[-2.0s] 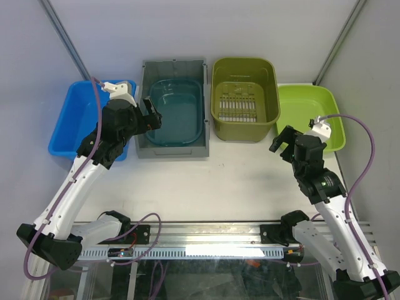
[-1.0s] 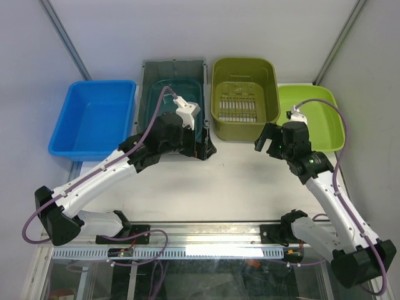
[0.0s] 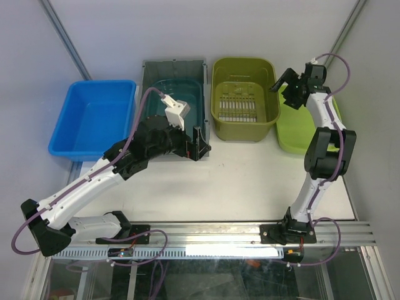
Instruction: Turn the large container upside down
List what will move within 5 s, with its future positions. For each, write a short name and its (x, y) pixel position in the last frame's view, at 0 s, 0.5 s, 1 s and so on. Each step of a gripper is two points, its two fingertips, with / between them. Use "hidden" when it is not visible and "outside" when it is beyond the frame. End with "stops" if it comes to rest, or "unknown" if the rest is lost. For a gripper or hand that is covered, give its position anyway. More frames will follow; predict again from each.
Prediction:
lime green tub: (309, 119) (309, 119) (309, 119) (309, 119) (309, 120) (309, 126) (307, 131) (292, 131) (281, 129) (285, 130) (289, 131)
olive slotted basket: (244, 99) (230, 96) stops
grey crate: (173, 109) (163, 109) stops
teal tub: (175, 112) (165, 112) stops
robot's left gripper: (191, 139)/(211, 147) (191, 138)/(210, 147) (189, 141)/(208, 150) (192, 142)/(211, 149) (192, 146)/(211, 151) (192, 146)/(211, 151) (195, 149)/(213, 155) (197, 149)/(214, 155) (198, 150)/(216, 156) stops
robot's right gripper: (270, 90)/(284, 101) (244, 87)/(258, 96) (267, 84)/(281, 95) (279, 117)/(297, 124) (270, 127)/(279, 129) (276, 129)/(277, 129) (288, 128)/(288, 128) (285, 122)/(285, 122) (284, 126)/(284, 126) (292, 126)/(292, 131) (300, 130)/(304, 138)

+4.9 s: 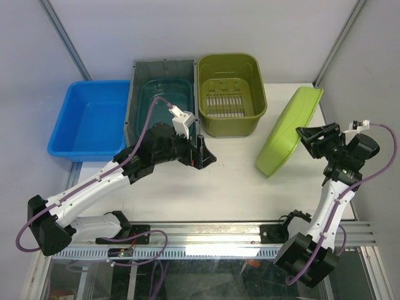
lime green tub: (289, 131) (290, 132) (286, 146) (286, 146) (286, 146) (298, 130) stops
robot's right gripper: (298, 129)/(301, 138) (318, 133)/(326, 145) (315, 155)/(324, 171) (273, 154)/(286, 164) (265, 170)/(278, 182) (295, 151)/(306, 165) (297, 161)/(306, 172) (309, 143)/(316, 157) (312, 150)/(318, 163) (310, 143)/(318, 156) (306, 127)/(310, 131)

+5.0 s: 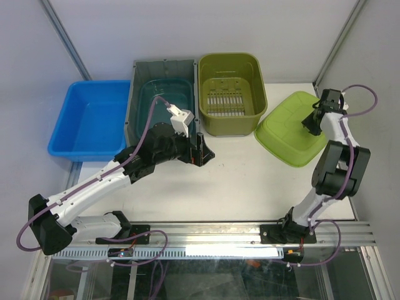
lime green tub: (297, 129) (297, 129) (297, 129) (297, 129) (303, 139) (305, 142) (305, 142) (305, 142) (302, 127) (300, 122) (300, 120)
robot's right gripper: (306, 126)/(310, 131) (305, 118)/(307, 120) (287, 111)/(292, 114) (269, 105)/(273, 108) (268, 127)/(273, 130) (294, 143)/(302, 151) (307, 161)/(310, 180) (324, 159)/(320, 178) (325, 146)/(324, 159) (304, 123)/(310, 139) (271, 139)/(276, 145)

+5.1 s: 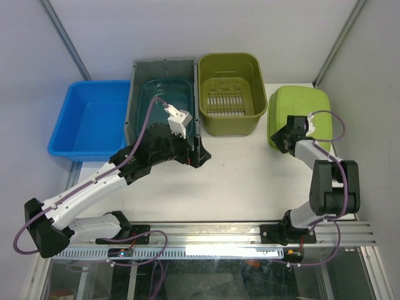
lime green tub: (300, 120) (304, 114) (306, 110) (305, 107) stops
olive slotted basket: (232, 94) (232, 94) (232, 94) (232, 94) (232, 94) (232, 94) (236, 99) (241, 117) (242, 126) stops
robot's left gripper: (192, 147)/(210, 155) (191, 148)/(209, 155) (192, 148)/(211, 156) (192, 148)/(211, 156) (182, 133)/(204, 139) (160, 131)/(181, 128) (159, 134)/(180, 132) (168, 135)/(188, 133) (165, 131)/(187, 129) (142, 142)/(163, 137) (143, 145)/(164, 140)
robot's right gripper: (272, 138)/(277, 144) (292, 138)/(297, 145) (295, 138)/(300, 145) (296, 129)/(302, 136) (280, 104)/(294, 114) (250, 90)/(267, 94) (262, 106)/(265, 106) (273, 128)/(277, 128) (270, 117)/(289, 121) (201, 121)/(220, 120) (208, 124)/(216, 123)

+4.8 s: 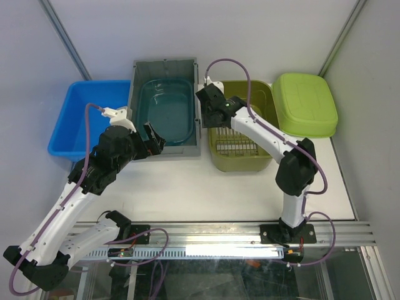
olive slotted basket: (242, 126) (247, 124) (245, 119) (238, 132) (248, 134) (254, 127) (255, 128) (247, 131) (237, 137) stops
robot's left gripper: (143, 145)/(164, 140) (143, 146)/(165, 142) (148, 146)/(169, 142) (159, 145)/(179, 145) (191, 151)/(201, 157) (211, 154)/(219, 160) (212, 153)/(221, 158) (209, 153)/(219, 158) (204, 156)/(217, 160) (200, 159)/(217, 160) (208, 159)/(226, 157)
robot's right gripper: (208, 123)/(217, 122) (213, 126)/(213, 126) (239, 107)/(239, 107) (250, 114)/(250, 114) (270, 120)/(269, 120) (287, 123)/(285, 127) (289, 111)/(284, 125) (275, 120)/(282, 135) (284, 114)/(296, 127) (260, 146)/(275, 153) (264, 156)/(270, 159)

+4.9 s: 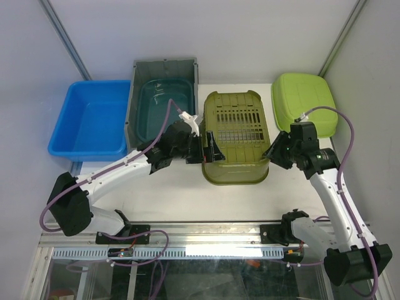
olive slotted basket: (237, 137) (243, 127) (244, 116) (241, 110) (241, 110) (241, 110) (241, 110) (242, 110) (246, 108) (247, 103) (248, 100)
robot's left gripper: (207, 160)/(225, 158) (215, 151)/(233, 148) (221, 122)/(238, 117) (200, 111)/(219, 110) (180, 121)/(200, 120) (163, 125)/(184, 122) (151, 132)/(172, 127) (151, 134)/(172, 129) stops
robot's right gripper: (264, 155)/(271, 159) (270, 149)/(272, 150) (273, 130)/(274, 131) (277, 118)/(278, 119) (278, 116)/(280, 120) (253, 101)/(266, 101) (219, 130)/(229, 121) (229, 129)/(233, 125) (228, 120)/(228, 120) (225, 111)/(225, 111) (227, 108)/(227, 108)

